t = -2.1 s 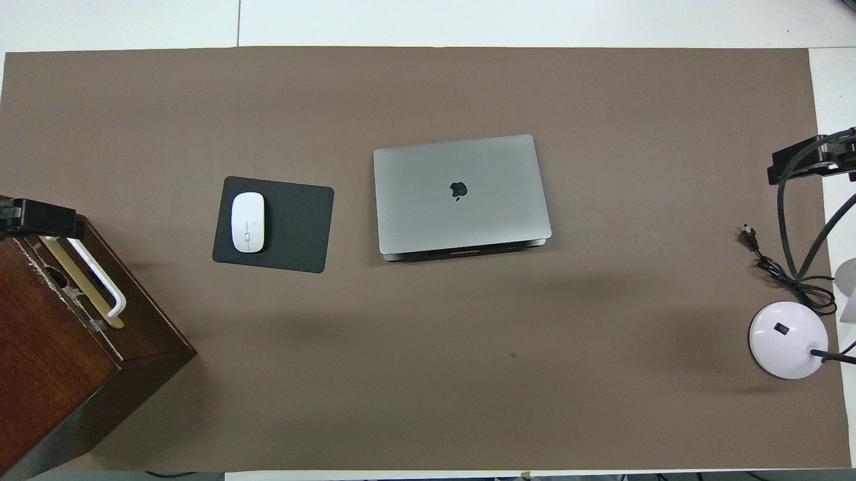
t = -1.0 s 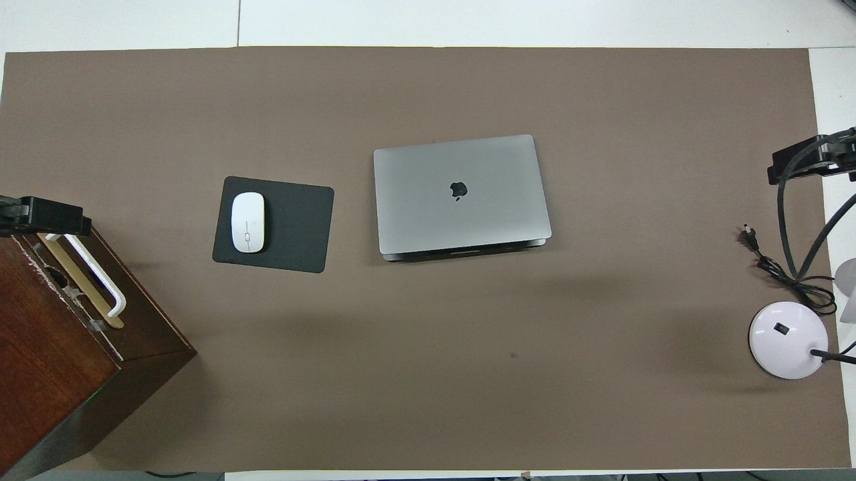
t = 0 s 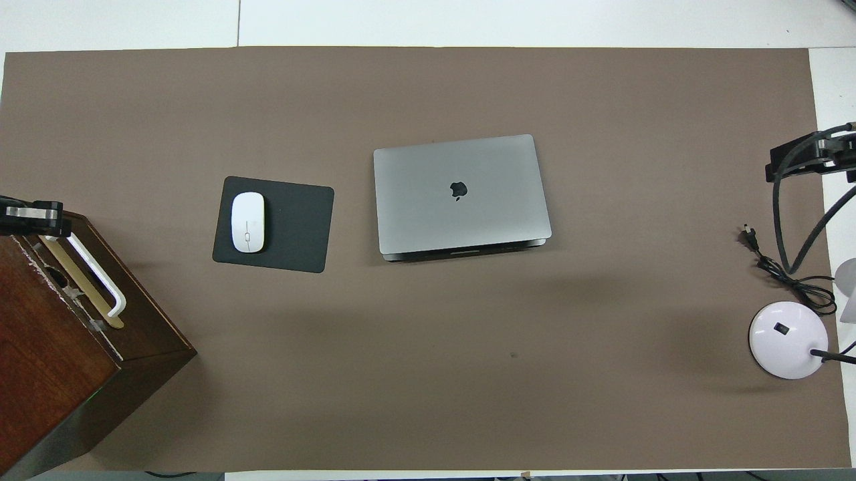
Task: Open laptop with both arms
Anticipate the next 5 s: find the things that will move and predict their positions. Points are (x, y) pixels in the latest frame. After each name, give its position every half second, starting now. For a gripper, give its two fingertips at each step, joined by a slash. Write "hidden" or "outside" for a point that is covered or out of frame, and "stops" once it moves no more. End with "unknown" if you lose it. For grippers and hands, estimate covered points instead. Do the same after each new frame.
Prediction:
robot's left gripper: (63, 226)/(62, 226) (131, 224)/(130, 224) (236, 240)/(236, 239) (300, 257)/(300, 256) (362, 270)/(362, 269) (373, 277)/(373, 276) (382, 266)/(381, 266) (386, 260)/(385, 259) (390, 254)/(390, 254) stops
robot's right gripper: (850, 173)/(773, 173) (766, 164)/(694, 148) (638, 130)/(580, 87) (541, 92)/(498, 39) (482, 92)/(450, 44) (406, 143)/(380, 102) (442, 187)/(423, 149) (440, 238)/(428, 200) (445, 238)/(435, 199) (452, 241)/(444, 203) (454, 246)/(446, 208)

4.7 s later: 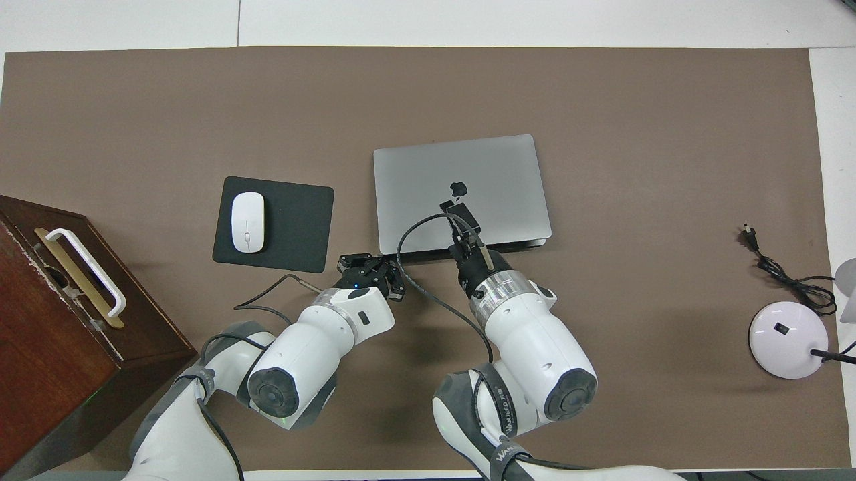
robot's right gripper: (453, 244)/(445, 206) (456, 247)/(448, 209) (447, 256)/(439, 218) (444, 261)/(436, 223) (452, 255)/(443, 218) (463, 245)/(453, 207) (462, 231)/(451, 190) (463, 204)/(452, 158) (478, 176)/(464, 125) (491, 149)/(474, 93) (478, 132)/(460, 77)

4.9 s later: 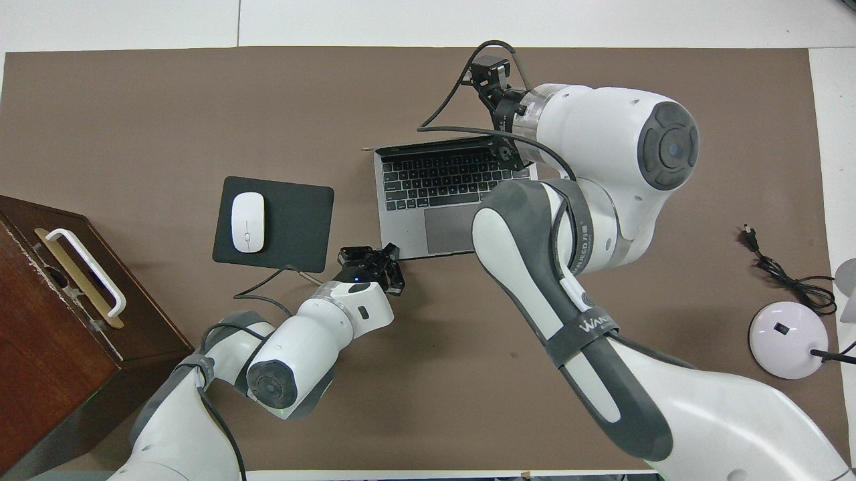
silver laptop: (460, 194) (459, 187) (459, 182) stops
robot's left gripper: (391, 246)/(390, 246) (391, 246)/(390, 246) (391, 246)/(390, 246) (391, 246)/(390, 246) (391, 246)/(390, 246) (391, 246)/(390, 246) (380, 235)/(380, 235) (357, 218)/(357, 218) (321, 185)/(321, 185) (279, 163)/(278, 163) (226, 154)/(226, 154)
robot's right gripper: (482, 136)/(465, 81) (473, 123)/(456, 68) (476, 117)/(460, 61) (486, 102)/(471, 44) (483, 102)/(467, 44) (495, 130)/(473, 67) (682, 150)/(629, 94) (828, 116)/(744, 112) outside/(796, 102) (847, 75)/(767, 90) outside/(793, 94)

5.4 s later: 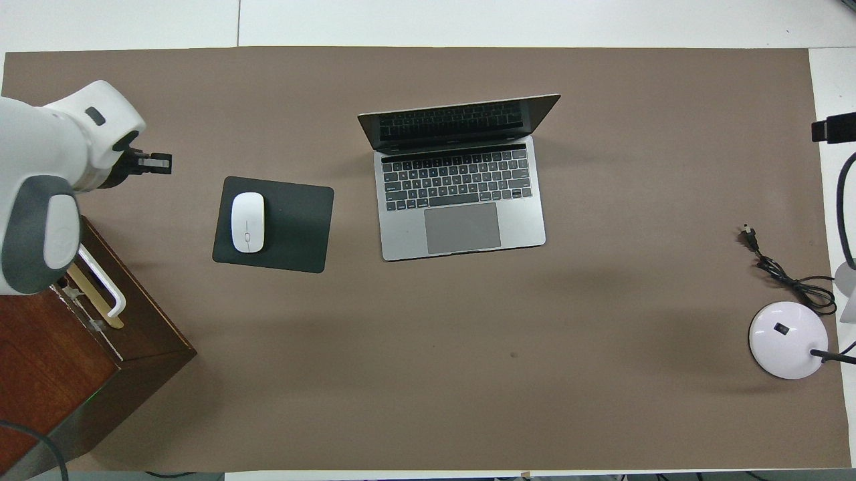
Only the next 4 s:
robot's left gripper: (150, 162)/(150, 162) (75, 191)/(42, 191) (69, 237)/outside (72, 246)/outside (74, 249)/outside (79, 249)/(1, 249) (84, 248)/(8, 249) (92, 240)/(18, 241) (91, 239)/(18, 240)
robot's right gripper: outside/(820, 130) outside/(806, 146) outside/(807, 162) outside/(810, 162) outside/(813, 163) outside/(813, 165) outside/(812, 165) outside/(808, 180) outside/(806, 204)

